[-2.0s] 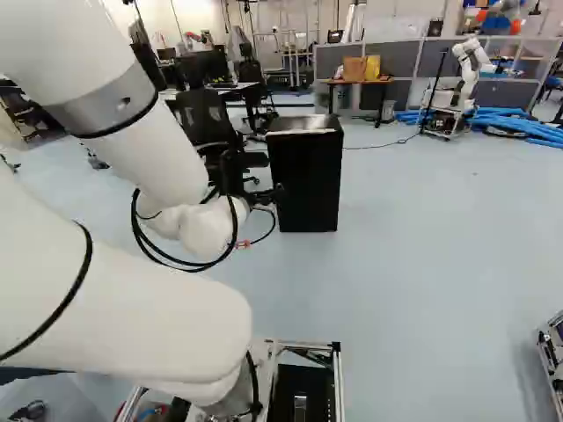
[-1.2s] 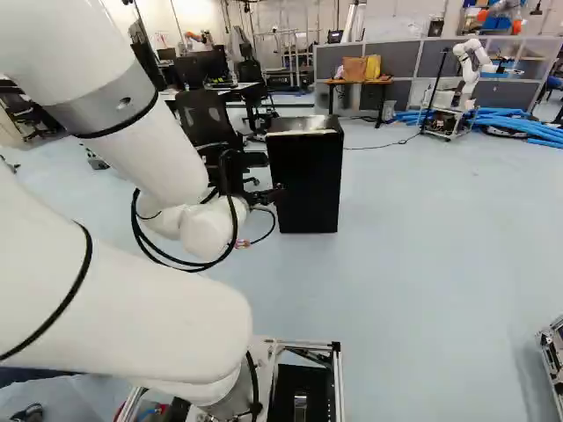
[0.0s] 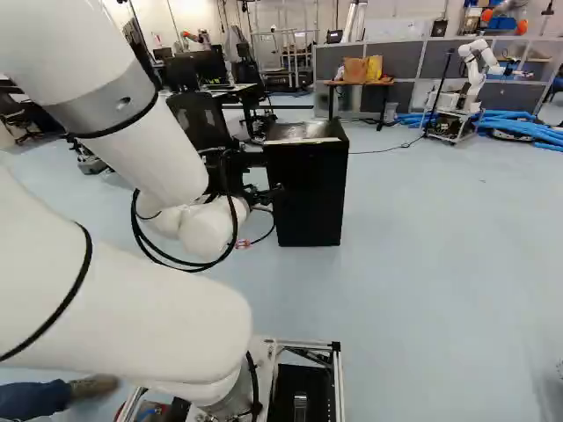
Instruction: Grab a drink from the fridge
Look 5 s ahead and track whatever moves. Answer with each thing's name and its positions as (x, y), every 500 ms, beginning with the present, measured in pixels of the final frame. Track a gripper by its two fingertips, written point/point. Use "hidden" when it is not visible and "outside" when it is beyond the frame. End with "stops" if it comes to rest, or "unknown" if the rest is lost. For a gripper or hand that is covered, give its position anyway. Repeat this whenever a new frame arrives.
black mini fridge door: (308, 194) (311, 200) (315, 206) (319, 213) (319, 218) stops

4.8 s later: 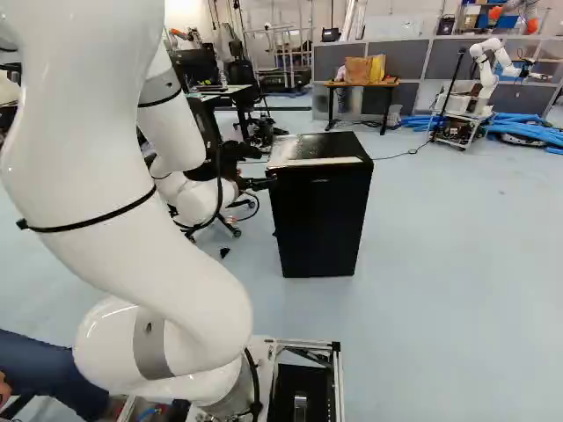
black gripper with orange fingertips: (240, 171)/(276, 178) (245, 173)/(278, 181) (248, 176)/(279, 185) (250, 178)/(279, 186) (252, 174)/(279, 184) (254, 170)/(279, 182) (257, 167)/(281, 181) (262, 167)/(284, 182) (265, 167)/(286, 184) stops

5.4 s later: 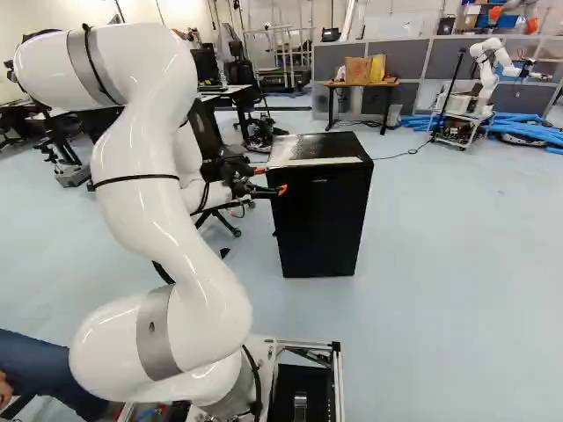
black mini fridge door: (319, 220) (319, 220) (319, 224) (320, 228) (320, 230) (321, 231) (323, 235) (327, 239) (332, 243) (340, 248) (348, 250)
black gripper with orange fingertips: (267, 170)/(287, 186) (268, 170)/(288, 187) (270, 172)/(289, 191) (272, 176)/(290, 196) (273, 183)/(291, 203) (275, 186)/(293, 209) (280, 191)/(296, 215) (288, 199)/(303, 227) (300, 208)/(312, 240) (317, 216)/(320, 253) (335, 224)/(325, 265)

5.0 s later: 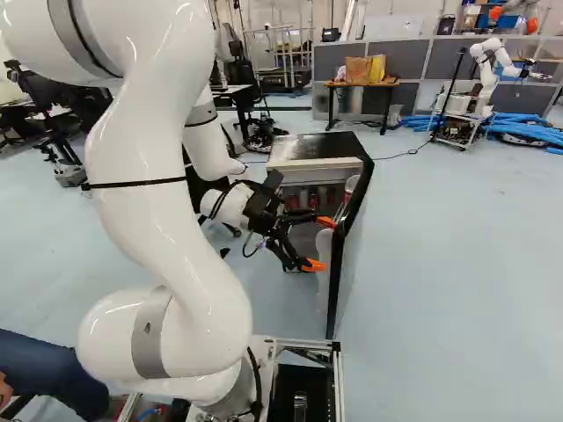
black mini fridge door: (348, 251) (355, 252) (365, 254) (375, 255) (381, 256) stops
black gripper with orange fingertips: (336, 225)/(325, 266) (354, 234)/(333, 275) (373, 236)/(346, 275) (391, 236)/(359, 273) (395, 234)/(366, 270) (382, 221)/(369, 260) (365, 211)/(367, 249) (340, 205)/(357, 237) (325, 206)/(347, 232) (312, 208)/(337, 229) (301, 210)/(328, 226)

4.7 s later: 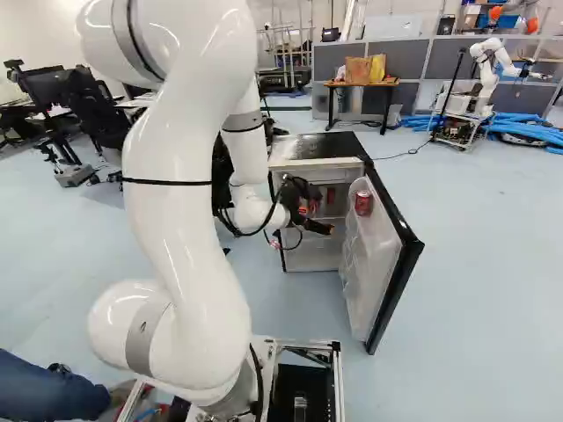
black gripper with orange fingertips: (307, 209)/(333, 228) (297, 210)/(325, 225) (289, 212)/(317, 224) (286, 213)/(316, 222) (288, 216)/(317, 222) (292, 218)/(320, 224) (296, 217)/(323, 223) (299, 214)/(326, 220) (300, 211)/(327, 215) (301, 208)/(328, 212) (304, 208)/(329, 212)

